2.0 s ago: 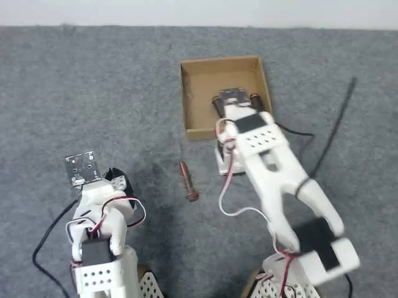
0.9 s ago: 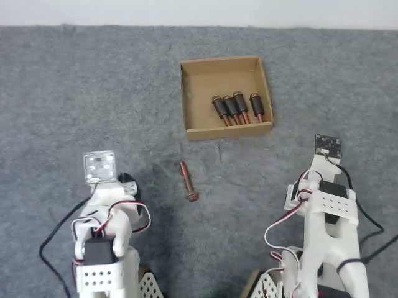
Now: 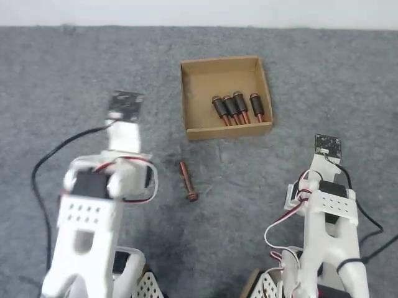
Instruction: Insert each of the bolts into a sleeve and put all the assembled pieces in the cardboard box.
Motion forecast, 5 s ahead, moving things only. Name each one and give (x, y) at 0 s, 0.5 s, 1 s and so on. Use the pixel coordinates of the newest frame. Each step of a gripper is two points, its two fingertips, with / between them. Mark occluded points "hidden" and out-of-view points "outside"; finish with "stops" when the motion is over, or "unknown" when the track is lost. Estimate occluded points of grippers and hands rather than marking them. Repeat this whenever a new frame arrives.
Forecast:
copper-colored bolt: (189, 182) (189, 182) hidden hidden (189, 182) (192, 181) (196, 180) hidden hidden (202, 176) (204, 177)
left gripper: (133, 163)/(138, 163) (178, 173)/(185, 178) (179, 174)/(180, 188) (180, 172)/(180, 190) (183, 171)/(182, 189) (189, 172)/(184, 190) (196, 172)/(191, 190) (198, 171)/(203, 187) (197, 170)/(208, 183) (201, 170)/(203, 186) (206, 172)/(205, 185)

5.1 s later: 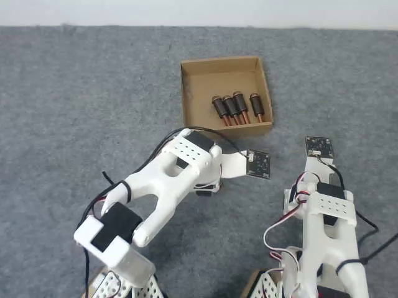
copper-colored bolt: (205, 177) hidden hidden (170, 161) (146, 165) (144, 166) (143, 166) (141, 167) (139, 163) stops
left gripper: (208, 173)/(206, 185) (209, 172)/(210, 181) (210, 172)/(214, 177) (169, 152)/(175, 153) (142, 155)/(149, 155) (141, 155)/(147, 155) (139, 156)/(146, 156) (138, 156)/(145, 156) (136, 153)/(143, 153) stops
right gripper: (294, 190)/(305, 191) (294, 190)/(305, 191) (294, 190)/(305, 191) (294, 190)/(305, 191) (294, 190)/(305, 191) (294, 190)/(305, 191) (294, 190)/(305, 191) (294, 190)/(305, 191) (291, 146)/(303, 146) (270, 127)/(283, 126) (238, 125)/(251, 122)

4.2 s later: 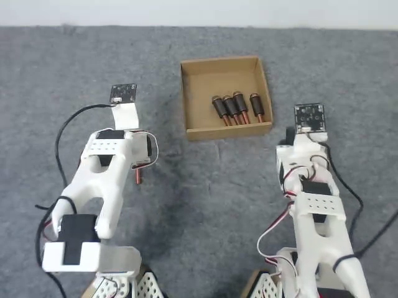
copper-colored bolt: (138, 162) (138, 162) (138, 162) (137, 162) (137, 161) (136, 133) (141, 110) (153, 109) (168, 117) (183, 130) (185, 134)
black sleeve: hidden hidden hidden (204, 127) (195, 150) (191, 159) stops
left gripper: (135, 152)/(142, 152) (135, 152)/(142, 152) (135, 152)/(141, 152) (134, 152)/(141, 152) (134, 150)/(141, 150) (132, 127)/(139, 127) (137, 107)/(144, 107) (149, 106)/(157, 106) (164, 114)/(173, 116) (179, 128)/(187, 130) (180, 132)/(189, 134)
right gripper: (290, 129)/(302, 129) (257, 126)/(270, 124) (224, 124)/(238, 120) (197, 131)/(211, 126) (188, 154)/(202, 148) (185, 164)/(198, 157) stops

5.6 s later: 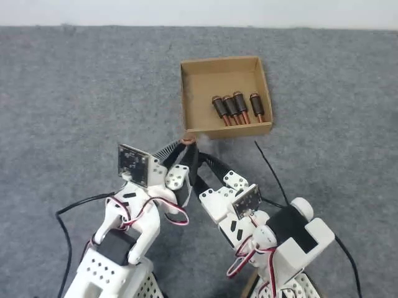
copper-colored bolt: (189, 144) (195, 153) (199, 156) (198, 156) (200, 156) (201, 155) (201, 155) (208, 147) (235, 114) hidden hidden
black sleeve: (195, 158) (198, 158) (199, 159) (198, 158) (199, 157) (200, 157) (200, 156) (207, 148) (234, 115) hidden hidden
left gripper: (185, 142)/(193, 144) (190, 152)/(198, 155) (182, 151)/(219, 163) (182, 151)/(220, 163) (150, 138)/(173, 145) (119, 126)/(126, 127) (103, 132)/(107, 132) (112, 160)/(116, 159) (114, 170)/(118, 169) (112, 170)/(116, 169) (110, 170)/(114, 169)
right gripper: (189, 161)/(202, 155) (192, 161)/(205, 156) (192, 160)/(206, 155) (192, 159)/(206, 155) (192, 158)/(207, 153) (193, 158)/(208, 152) (193, 158)/(208, 152) (200, 149)/(215, 144) (224, 112)/(240, 110) (218, 100)/(233, 98) (212, 88)/(226, 86)

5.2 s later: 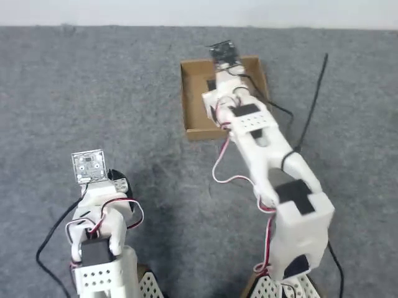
left gripper: (109, 170)/(113, 169) (109, 170)/(113, 169) (109, 170)/(113, 169) (109, 170)/(113, 169) (109, 170)/(113, 169) (109, 170)/(113, 169) (109, 170)/(113, 169) (109, 170)/(113, 169) (109, 170)/(113, 169) (109, 171)/(113, 170) (113, 181)/(116, 180)
right gripper: (210, 83)/(223, 81) (208, 94)/(220, 92) (206, 106)/(217, 103) (212, 108)/(224, 105) (225, 104)/(237, 100) (238, 99)/(250, 95) (257, 119)/(267, 116) (280, 156)/(288, 155) (279, 180)/(284, 179) (269, 189)/(273, 188) (268, 197)/(272, 196)

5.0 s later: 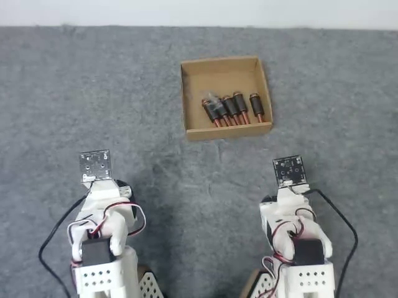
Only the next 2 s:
left gripper: (113, 181)/(116, 180) (114, 191)/(119, 190) stops
right gripper: (268, 197)/(272, 196) (266, 206)/(270, 204) stops

